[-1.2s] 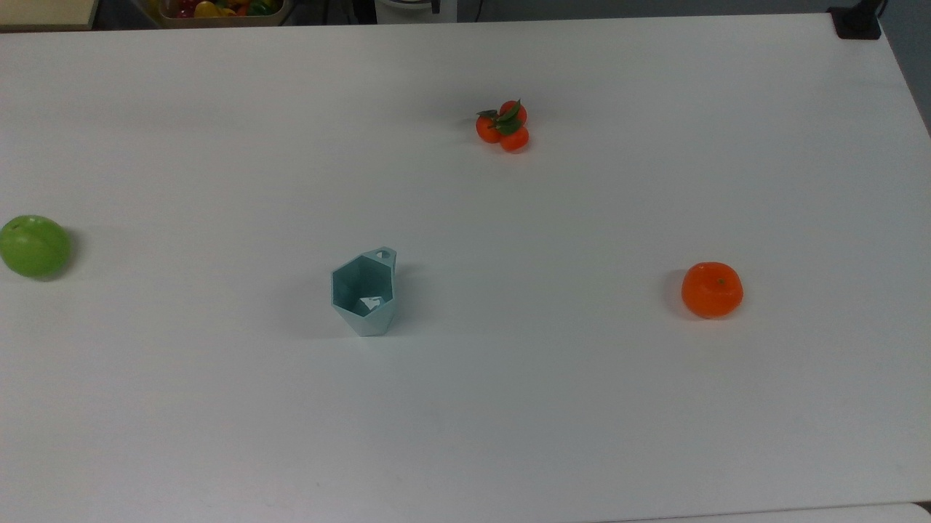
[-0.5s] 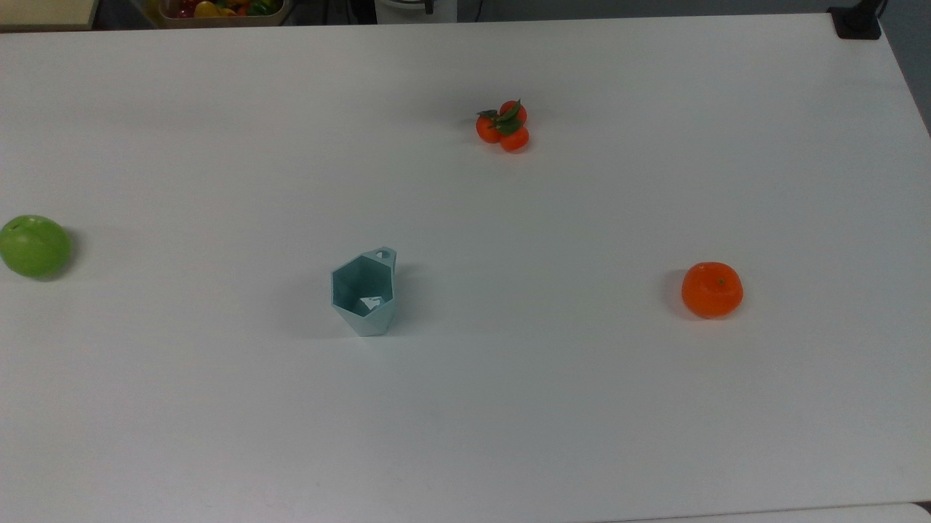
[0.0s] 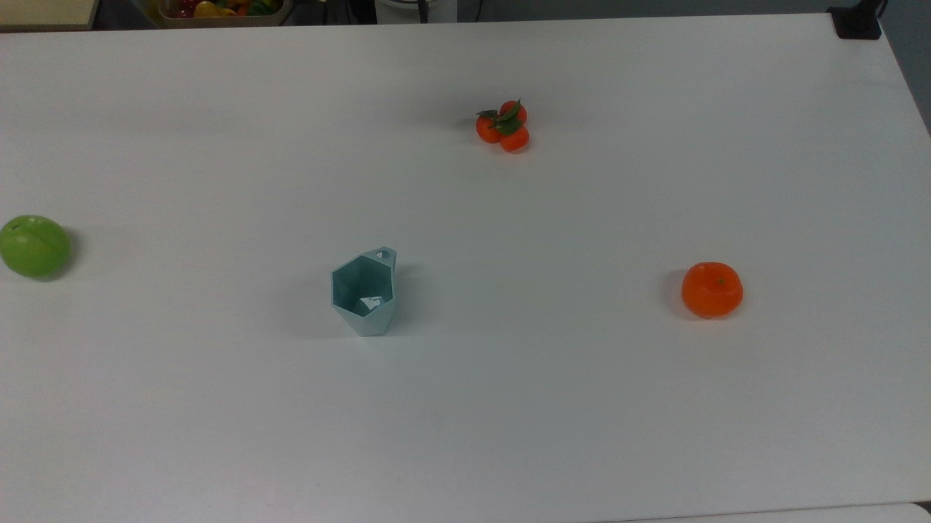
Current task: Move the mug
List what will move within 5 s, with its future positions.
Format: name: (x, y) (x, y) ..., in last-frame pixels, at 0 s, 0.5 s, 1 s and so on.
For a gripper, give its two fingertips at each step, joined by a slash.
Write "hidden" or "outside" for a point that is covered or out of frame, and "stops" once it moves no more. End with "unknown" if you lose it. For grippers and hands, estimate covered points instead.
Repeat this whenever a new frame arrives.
light blue hexagonal mug: (365, 292) (365, 292) (365, 292) (365, 292) (365, 292) (365, 299) (361, 309) (356, 312) (337, 283) (331, 193) (335, 108)
gripper: (341, 19)/(420, 20) (340, 57)/(415, 66) (347, 153)/(414, 172) (347, 224)/(407, 247) (361, 253)/(414, 272) (381, 272)/(402, 279) (372, 281)/(390, 287) (369, 282)/(385, 288) (350, 268)/(367, 274) (349, 155)/(368, 159) (333, 66)/(351, 66)

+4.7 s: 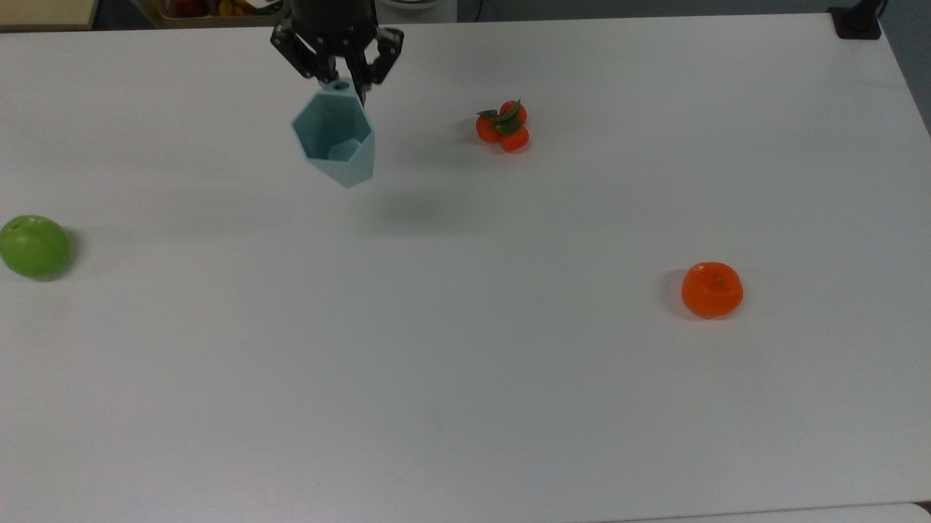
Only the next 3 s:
light blue hexagonal mug: (336, 134) (335, 85) (340, 118) (346, 130) stops
gripper: (340, 102)/(359, 104) (325, 56)/(342, 54) (334, 95)/(349, 93) (338, 105)/(353, 104) (331, 109)/(362, 106) (316, 97)/(375, 92) (331, 16)/(405, 18)

